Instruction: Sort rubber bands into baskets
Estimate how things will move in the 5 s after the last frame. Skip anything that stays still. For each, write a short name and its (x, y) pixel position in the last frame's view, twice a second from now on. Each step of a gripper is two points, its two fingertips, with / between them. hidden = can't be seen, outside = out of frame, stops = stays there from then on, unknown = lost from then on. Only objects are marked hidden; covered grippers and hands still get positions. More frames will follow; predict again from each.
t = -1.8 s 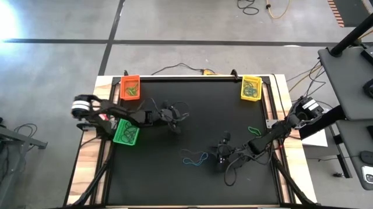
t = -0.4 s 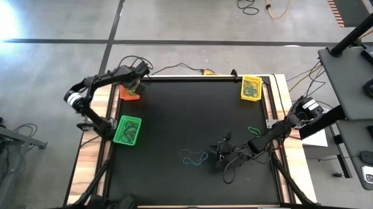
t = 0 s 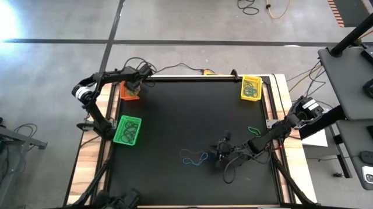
dark gray rubber band: (192, 156) (192, 156) (192, 156) (192, 156) (192, 156) (192, 156) (192, 156) (191, 153) (189, 148) (167, 140) (167, 143)
left gripper: (130, 91)/(131, 91) (128, 88)/(135, 92) (132, 85)/(142, 89) (146, 101)/(150, 109) (166, 124)/(166, 134) (179, 143)/(179, 152) (184, 148)/(184, 154) (185, 148)/(185, 152) (181, 145)/(181, 146) (162, 136)/(162, 138) (164, 141)/(164, 142)

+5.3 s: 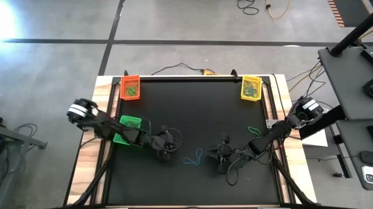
dark gray rubber band: (170, 146) (170, 146) (169, 145) (168, 144) (168, 143) (154, 138) (140, 133) (132, 129) stops
left gripper: (170, 146)/(170, 147) (170, 143)/(169, 149) (168, 144)/(168, 148) (167, 144)/(167, 146) (166, 144)/(166, 145) (152, 139)/(152, 140) (139, 133)/(139, 134) (131, 129)/(131, 131) (133, 126)/(131, 134) (160, 139)/(160, 149) (171, 146)/(172, 155)
right gripper: (207, 150)/(207, 156) (207, 150)/(207, 156) (207, 150)/(208, 156) (207, 150)/(208, 156) (207, 150)/(208, 156) (207, 153)/(208, 159) (207, 157)/(208, 162) (206, 159)/(207, 164) (198, 158)/(199, 165) (195, 158)/(195, 165) (194, 159)/(194, 164)

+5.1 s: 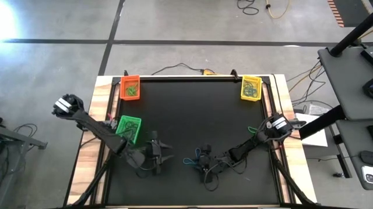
blue rubber band: (194, 158) (196, 156) (206, 144) (225, 120) (244, 96) hidden hidden hidden hidden (249, 89) (249, 89)
left gripper: (173, 147)/(173, 156) (178, 146)/(178, 155) (179, 142)/(179, 150) (178, 141)/(179, 148) (177, 140)/(178, 146) (176, 139)/(178, 146) stops
right gripper: (194, 160)/(194, 164) (196, 158)/(196, 159) (206, 145)/(206, 145) (225, 120)/(225, 120) (243, 95)/(244, 95) (246, 91)/(245, 92) (244, 91)/(240, 95) (245, 98)/(239, 103) (248, 113)/(244, 119) (251, 126)/(247, 131) (250, 127)/(249, 131)

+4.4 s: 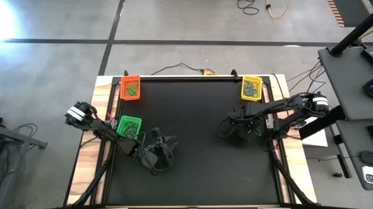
green rubber band: (255, 131) (255, 131) (255, 131) hidden hidden hidden hidden (181, 136) stops
left gripper: (177, 136)/(178, 143) (177, 136)/(178, 143) (177, 136)/(178, 143) (171, 142)/(173, 149) (166, 148)/(167, 155) (159, 152)/(159, 159) (156, 147)/(159, 154) (168, 141)/(173, 147) (172, 139)/(177, 144) (177, 136)/(182, 141) (180, 136)/(183, 140)
right gripper: (251, 125)/(247, 131) (251, 127)/(248, 131) (250, 129)/(249, 130) (227, 128)/(227, 129) (205, 126)/(205, 127) (185, 131)/(185, 132) (184, 135)/(184, 136) (189, 132)/(190, 139) (193, 135)/(194, 142) (197, 138)/(198, 146) (198, 139)/(200, 147)

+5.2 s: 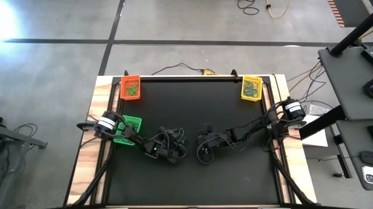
green rubber band: (181, 136) (180, 136) hidden hidden (132, 88) stops
left gripper: (180, 137)/(183, 140) (181, 138)/(182, 139) (182, 122)/(183, 123) (162, 101)/(164, 103) (141, 86)/(142, 87) (133, 86)/(134, 87) (132, 86)/(134, 87) (130, 83)/(136, 85) (129, 83)/(139, 86) (129, 82)/(139, 87) (141, 108)/(144, 117)

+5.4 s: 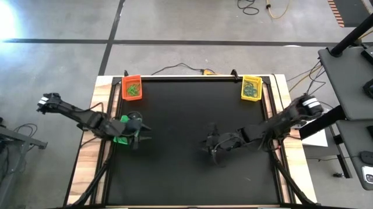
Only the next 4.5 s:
left gripper: (152, 129)/(152, 138) (152, 128)/(152, 137) (152, 131)/(150, 140) (147, 124)/(147, 134) (147, 125)/(145, 134) (147, 125)/(145, 134) (147, 126)/(146, 136) (148, 125)/(146, 135) (149, 123)/(148, 132) (149, 125)/(149, 134)
right gripper: (200, 142)/(202, 150) (217, 131)/(221, 140) (234, 129)/(235, 138) (246, 125)/(246, 132) (245, 121)/(247, 128) (238, 118)/(238, 125) (236, 117)/(236, 123) (236, 120)/(237, 126) stops

